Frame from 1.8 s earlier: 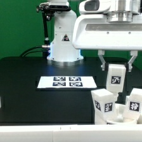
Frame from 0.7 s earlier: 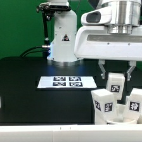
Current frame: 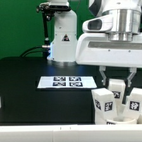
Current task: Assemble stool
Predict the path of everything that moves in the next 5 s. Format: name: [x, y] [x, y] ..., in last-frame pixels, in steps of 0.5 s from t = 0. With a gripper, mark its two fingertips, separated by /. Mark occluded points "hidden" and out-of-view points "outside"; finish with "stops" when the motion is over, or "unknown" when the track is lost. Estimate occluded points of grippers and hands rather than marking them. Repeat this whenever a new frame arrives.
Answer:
white stool leg: [116, 95] [116, 95] [117, 95] [117, 95] [117, 96] [119, 96] [123, 97] [128, 97] [131, 98] stops
white stool leg: [105, 105] [105, 105] [105, 105] [105, 105] [104, 105] [101, 101] [102, 99] [105, 98] [106, 97] stops
white stool leg: [134, 105] [134, 105] [134, 105] [134, 106] [135, 106] [128, 109] [126, 110] [120, 110] [117, 110] stops
gripper: [110, 85]/[124, 86] [102, 84]/[129, 86] [101, 82]/[129, 84] [106, 84]/[134, 87] [112, 85]/[127, 87] [115, 84]/[123, 89] [121, 84]/[124, 89] [135, 86]/[132, 90] [130, 81]/[135, 88] [123, 75]/outside [124, 76]/outside

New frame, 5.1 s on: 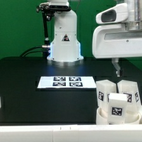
white stool leg: [130, 98] [130, 98] [131, 98] [132, 98] [125, 98] [126, 98] [126, 98] [126, 99] [126, 99] [126, 98] [127, 99]
white stool leg: [106, 97] [106, 97] [106, 97] [106, 97] [103, 97] [101, 97] [101, 97] [101, 97] [101, 97] [100, 97] [102, 96]
white stool leg: [117, 110] [117, 110] [117, 110] [117, 111] [110, 110] [109, 110] [109, 110] [109, 110] [109, 110] [106, 110] [106, 110]
round white stool seat: [118, 118] [118, 118] [118, 118] [118, 118] [113, 118] [112, 118] stops
gripper: [124, 76]/outside [124, 80]/outside [123, 82]/[140, 77] [125, 92]/outside [132, 90]/[136, 90] [134, 90]/[134, 90] [123, 76]/[131, 76] [114, 86]/outside [113, 92]/[141, 92] [120, 92]/[135, 93] [125, 91]/[136, 95]

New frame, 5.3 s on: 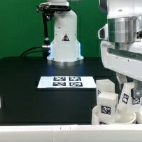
white stool leg: [130, 100] [132, 102] [134, 103] [136, 104] [136, 104] [136, 104] [136, 104] [136, 104] [135, 105] [134, 105] [133, 106]
white stool leg: [106, 96] [109, 96] [112, 96] [115, 95] [115, 95] [115, 95] [115, 95] [115, 95] [114, 96] [113, 96] [113, 96]
white stool leg: [108, 109] [108, 108] [107, 107] [107, 106] [107, 106] [107, 106] [107, 106] [107, 106] [108, 107] [109, 107] [109, 108]
round white stool seat: [114, 118] [115, 118] [117, 118] [118, 118] stops
gripper: [127, 92]/[135, 96] [138, 92]/[135, 96] [137, 91]/[136, 97] [135, 83]/outside [132, 84]/outside [131, 86]/outside [132, 87]/outside [135, 96]/outside [135, 99]/outside [133, 97]/outside [127, 97]/outside

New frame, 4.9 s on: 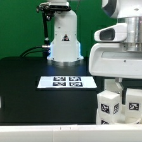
white stool leg: [134, 106] [132, 105] [130, 104] [132, 103] [130, 104] stops
white stool leg: [113, 96] [114, 96] [115, 96] [116, 95] [115, 96] stops
white stool leg: [109, 108] [108, 107] [107, 106] stops
gripper: [127, 97]/outside [127, 96]/[141, 99] [130, 95]/[137, 99] [138, 96]/[135, 98] [139, 94]/[136, 98] [134, 83]/outside [128, 81]/outside [126, 83]/outside [130, 86]/outside [126, 91]/outside [126, 105]/[141, 99]

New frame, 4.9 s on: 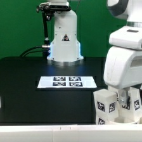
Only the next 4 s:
white stool leg: [129, 104] [132, 103] [132, 103] [132, 103] [134, 104] [133, 105] [132, 106] [132, 106] [133, 105]
white stool leg: [115, 96] [114, 95] [115, 95] [115, 95] [114, 96] [117, 92] [119, 87] [116, 89] [111, 94]
white stool leg: [106, 106] [108, 106] [106, 105] [105, 105] [106, 106] [109, 101] [112, 96] [111, 99] [109, 106]
round white stool seat: [118, 118] [118, 118] [117, 117] [118, 116] [118, 117] [118, 114] [117, 110] [116, 111] [116, 115]
gripper: [126, 104]/[141, 99] [128, 103]/[138, 101] [125, 102]/[140, 103] [127, 100]/[141, 104] [133, 101]/[141, 106] [135, 102]/[138, 107] outside outside/[141, 107] outside

